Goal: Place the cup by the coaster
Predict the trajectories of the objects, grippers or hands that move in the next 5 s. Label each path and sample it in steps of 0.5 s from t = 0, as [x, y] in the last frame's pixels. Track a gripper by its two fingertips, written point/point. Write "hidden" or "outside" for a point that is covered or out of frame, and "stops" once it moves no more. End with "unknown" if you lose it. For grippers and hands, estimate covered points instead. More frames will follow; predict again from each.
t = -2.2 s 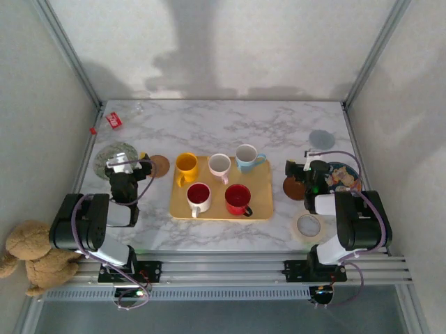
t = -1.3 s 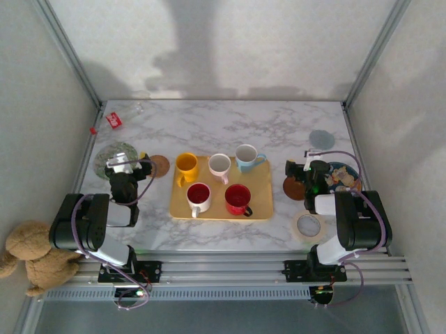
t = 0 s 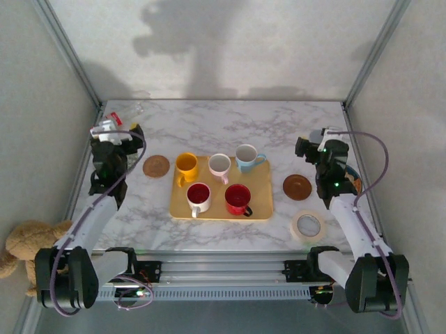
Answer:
light brown wooden coaster: [156, 166] [156, 166] [156, 166] [156, 166] [156, 166] [157, 166] [162, 156] [169, 144] [185, 138] [201, 137] [208, 138]
robot's left gripper: [106, 131]/[133, 125] [114, 126]/[141, 120] [127, 146]/[150, 140] [145, 152]/[149, 151] [153, 161]/[153, 161] [155, 165]/[155, 165] [159, 156]/[159, 156] [168, 143]/[168, 143] [186, 137]/[186, 137] [202, 136]/[202, 136] [209, 138]/[209, 138]
robot's right gripper: [304, 139]/[330, 144] [290, 134]/[315, 137] [275, 139]/[297, 140] [268, 142]/[290, 143] [254, 147]/[275, 145] [247, 147]/[266, 144] [245, 146]/[264, 144] [245, 144]/[265, 143] [245, 144]/[265, 143] [247, 144]/[267, 142] [249, 150]/[269, 149]

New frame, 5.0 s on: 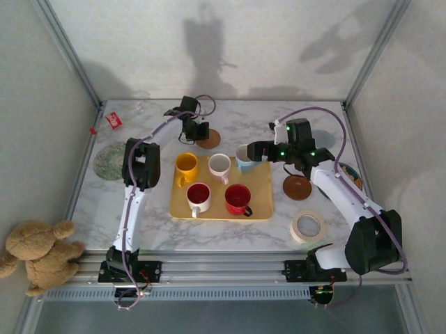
robot's left gripper: [209, 138]/[209, 138] [212, 138]/[212, 138] [210, 136]/[216, 135] [201, 111]/[213, 110] [159, 106]/[179, 104] [125, 145]/[149, 139] [117, 159]/[136, 152] [121, 166]/[139, 159] [122, 168]/[140, 162] [124, 166]/[134, 163] [128, 164]/[128, 164]
robot's right gripper: [249, 150]/[269, 149] [249, 151]/[269, 150] [249, 152]/[269, 150] [250, 149]/[271, 147] [251, 152]/[272, 150] [242, 152]/[262, 148] [224, 160]/[241, 153] [219, 163]/[237, 155] [218, 162]/[236, 153] stops

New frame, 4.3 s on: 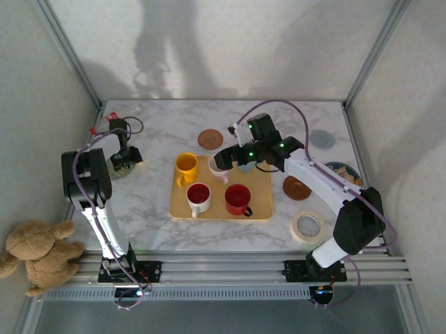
green floral coaster: [116, 161] [120, 160] [125, 158] [144, 145] [153, 141] [157, 140] [159, 140] [162, 140] [166, 140] [170, 139] [171, 139]
robot's left gripper: [123, 167]/[136, 162] [126, 164]/[129, 164] [135, 162]/[135, 162] [158, 145]/[158, 145] [169, 141]/[169, 141] [175, 143]/[175, 143] [175, 143]/[175, 143] [177, 143]/[177, 143] [183, 142]/[183, 142] [182, 143]/[188, 142] [182, 137]/[193, 135]

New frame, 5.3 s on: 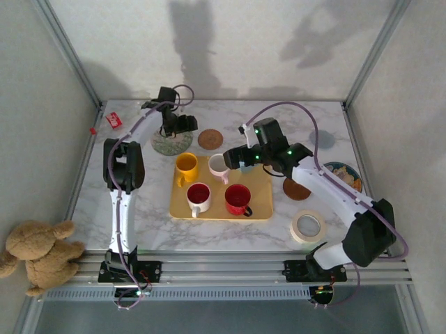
dark brown wooden coaster: [297, 187] [297, 187] [297, 187] [297, 187] [297, 187] [297, 187] [295, 184] [283, 168] [272, 152] [258, 142] [250, 140]
robot's left gripper: [180, 132]/[195, 129] [175, 107]/[197, 104] [170, 112]/[192, 116] [182, 130]/[199, 141] [188, 140]/[204, 153] [190, 141]/[205, 154] [190, 141]/[206, 153] [190, 140]/[206, 152] [189, 137]/[206, 147] [188, 134]/[206, 143] [189, 132]/[207, 140]
robot's right gripper: [227, 157]/[249, 149] [256, 149]/[281, 145] [282, 158]/[305, 161] [293, 172]/[308, 176] [301, 184]/[305, 186] [300, 188]/[300, 188] [297, 181]/[297, 181] [290, 164]/[290, 164] [277, 149]/[277, 149] [257, 140]/[257, 140] [245, 138]/[245, 138]

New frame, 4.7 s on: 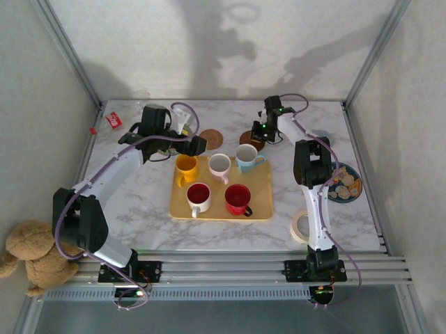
dark brown wooden coaster: [252, 141] [249, 140] [245, 140] [241, 140] stops
robot's left gripper: [188, 134]/[206, 143] [188, 131]/[207, 138] [187, 129]/[206, 136] [187, 131]/[206, 138] [187, 131]/[206, 138] [186, 129]/[205, 137] [184, 120]/[203, 131] [182, 121]/[201, 134] [183, 135]/[201, 148] stops
robot's right gripper: [252, 140]/[252, 140] [242, 137]/[242, 137] [241, 137]/[241, 137] [240, 139]/[240, 139] [240, 138]/[241, 138] [240, 128]/[242, 129] [254, 109]/[264, 111] [276, 130]/[297, 135] [303, 143]/[326, 153] [313, 135]/[326, 142] [322, 134]/[322, 135]

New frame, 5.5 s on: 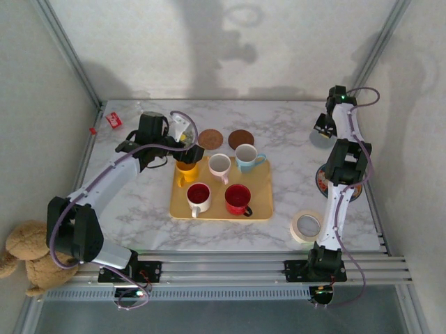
grey-blue round coaster: [322, 139] [322, 139] [322, 139] [319, 138] [305, 138] [289, 139] [277, 140] [273, 141] stops
robot's left gripper: [186, 138]/[203, 150] [186, 138]/[203, 149] [185, 138]/[203, 149] [185, 138]/[203, 150] [183, 138]/[201, 150] [182, 138]/[200, 149] [181, 138]/[199, 148] [179, 134]/[199, 143] [179, 133]/[199, 142] [181, 122]/[201, 132] [185, 118]/[204, 130]
robot's right gripper: [325, 135]/[325, 135] [319, 136]/[319, 136] [321, 136]/[321, 136] [314, 139]/[314, 139] [300, 139]/[300, 139] [281, 141]/[281, 141] [272, 142]/[272, 142] [267, 143]/[267, 143] [266, 143]/[268, 143] [271, 130]/[278, 133] [285, 134]/[307, 140]

